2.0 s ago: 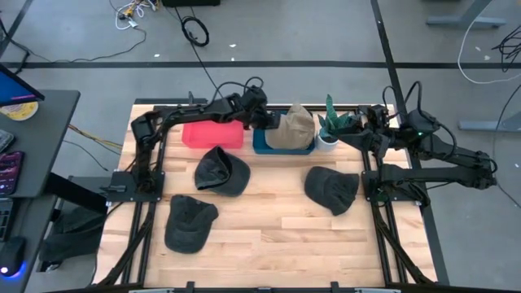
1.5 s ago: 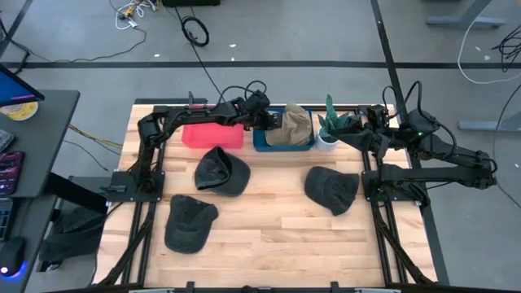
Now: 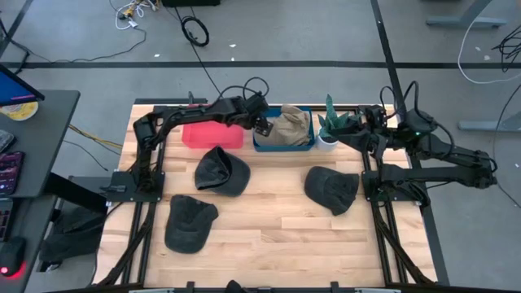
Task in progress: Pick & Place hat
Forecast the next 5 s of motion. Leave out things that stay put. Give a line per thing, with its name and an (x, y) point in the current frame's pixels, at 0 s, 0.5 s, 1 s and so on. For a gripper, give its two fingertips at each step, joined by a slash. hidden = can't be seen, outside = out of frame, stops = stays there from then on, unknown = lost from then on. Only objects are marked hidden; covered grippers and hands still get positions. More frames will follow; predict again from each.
robot's left gripper: (254, 122)/(263, 127) (255, 105)/(264, 113) (255, 118)/(260, 125) (246, 144)/(247, 145) (248, 174)/(248, 175) (244, 184)/(250, 188) (243, 163)/(252, 170) (236, 160)/(244, 167) stops
robot's right gripper: (335, 137)/(328, 132) (334, 138)/(327, 132) (332, 139)/(326, 133) (330, 139)/(325, 132) (326, 147)/(321, 139) (325, 154)/(320, 146) (325, 155)/(320, 149) (341, 173)/(342, 168) (347, 192)/(351, 184) (336, 197)/(343, 186) (334, 202)/(340, 192)

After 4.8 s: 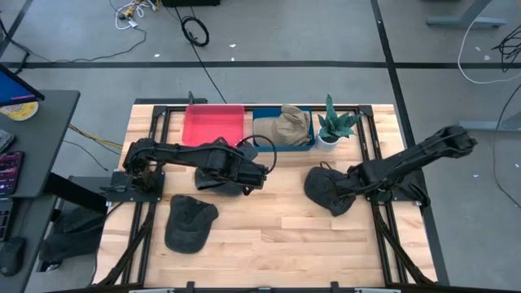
dark gray cap: (331, 190) (331, 191) (327, 194) (314, 184) (311, 169) (314, 159) (314, 159) (303, 164) (297, 162) (292, 170) (284, 175)
robot's left gripper: (237, 158)/(244, 166) (238, 158)/(245, 166) (239, 159)/(247, 165) (247, 159)/(257, 163) (266, 149)/(275, 152) (245, 133)/(254, 136) (260, 153)/(268, 155) (261, 134)/(259, 131) (262, 144)/(261, 139) (262, 156)/(262, 152) (262, 161)/(262, 158)
robot's right gripper: (334, 201)/(340, 190) (335, 200)/(338, 196) (334, 200)/(334, 200) (325, 186)/(325, 186) (322, 171)/(322, 171) (326, 162)/(326, 162) (326, 162)/(326, 162) (316, 165)/(316, 165) (310, 162)/(310, 162) (306, 170)/(306, 170) (295, 177)/(295, 177)

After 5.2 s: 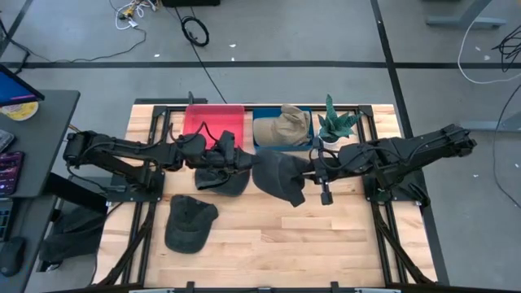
dark gray cap: (280, 176) (278, 173) (280, 166) (282, 158) (263, 142) (238, 125) (225, 116) (219, 117) (214, 117) (228, 120) (221, 123)
robot's left gripper: (262, 163)/(262, 160) (262, 162)/(262, 162) (262, 157)/(262, 157) (261, 154)/(261, 154) (247, 121)/(247, 121) (222, 103)/(223, 103) (219, 109)/(220, 109) (217, 112)/(218, 112) (211, 111)/(212, 111) (226, 112)/(227, 112) (221, 118)/(221, 118)
robot's right gripper: (293, 176)/(293, 176) (292, 173)/(292, 173) (293, 176)/(292, 170) (320, 172)/(319, 155) (339, 156)/(338, 144) (330, 161)/(330, 149) (327, 163)/(327, 150) stops

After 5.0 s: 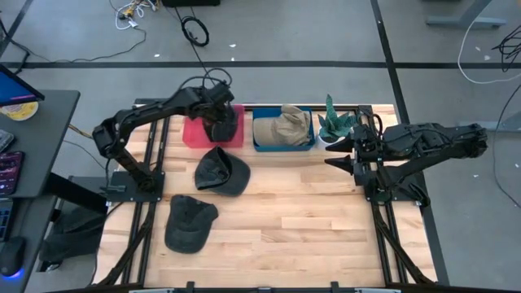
dark gray cap: (221, 123) (234, 123) (235, 124) (236, 125) (233, 125) (226, 126) stops
robot's left gripper: (221, 118)/(221, 118) (234, 114)/(235, 115) (236, 118)/(236, 118) (234, 118)/(238, 119) (228, 119)/(240, 122) (212, 111)/(227, 116) (224, 131)/(238, 136) (230, 153)/(245, 157) (213, 169)/(229, 171) (198, 165)/(214, 167) (192, 163)/(206, 163)
robot's right gripper: (325, 161)/(326, 150) (323, 162)/(324, 150) (322, 162)/(323, 150) (321, 163)/(322, 151) (321, 164)/(322, 152) (321, 165)/(322, 153) (321, 165)/(322, 153) (321, 169)/(321, 157) (318, 176)/(319, 164) (319, 182)/(318, 170) (319, 181)/(317, 169)

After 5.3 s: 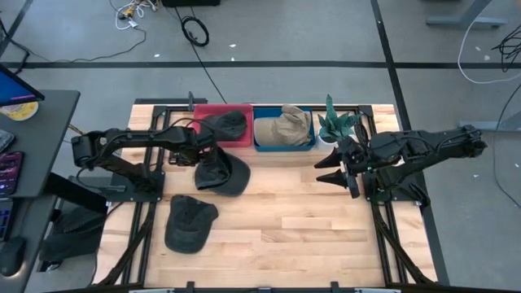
dark gray cap: (221, 173) (224, 172) (223, 172) (225, 164) (228, 150) (235, 134) (243, 115) (243, 103) (241, 93) (236, 88) (220, 99)
robot's left gripper: (193, 164)/(207, 165) (196, 162)/(209, 163) (198, 165)/(206, 165) (208, 174)/(208, 174) (222, 153)/(223, 153) (231, 119)/(231, 119) (242, 96)/(243, 96) (230, 67)/(230, 67) (229, 78)/(229, 77) (226, 77)/(226, 77) (209, 87)/(209, 87)
robot's right gripper: (317, 179)/(315, 168) (315, 176)/(314, 165) (314, 172)/(313, 161) (314, 172)/(313, 161) (314, 172)/(312, 161) (313, 171)/(312, 161) (312, 165)/(311, 155) (312, 166)/(311, 156) (313, 169)/(311, 158) (314, 173)/(311, 162) (315, 177)/(312, 165)

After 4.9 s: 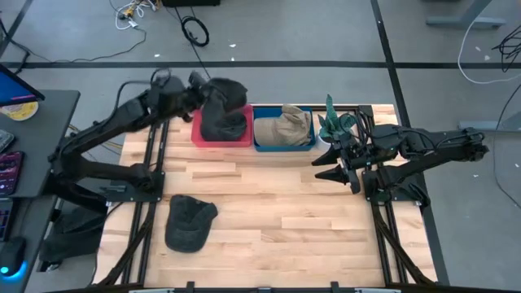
dark gray cap: (224, 99) (204, 98) (199, 101) (199, 110) (203, 112) (207, 113) (211, 114) (218, 116) (222, 119) stops
robot's left gripper: (212, 89)/(212, 89) (198, 90)/(198, 90) (190, 97)/(190, 97) (191, 105)/(191, 105) (196, 110)/(196, 110) (207, 109)/(207, 109) (210, 107)/(210, 107) (220, 112)/(220, 112) (226, 113)/(227, 113) (234, 108)/(242, 106) (241, 108)/(252, 108)

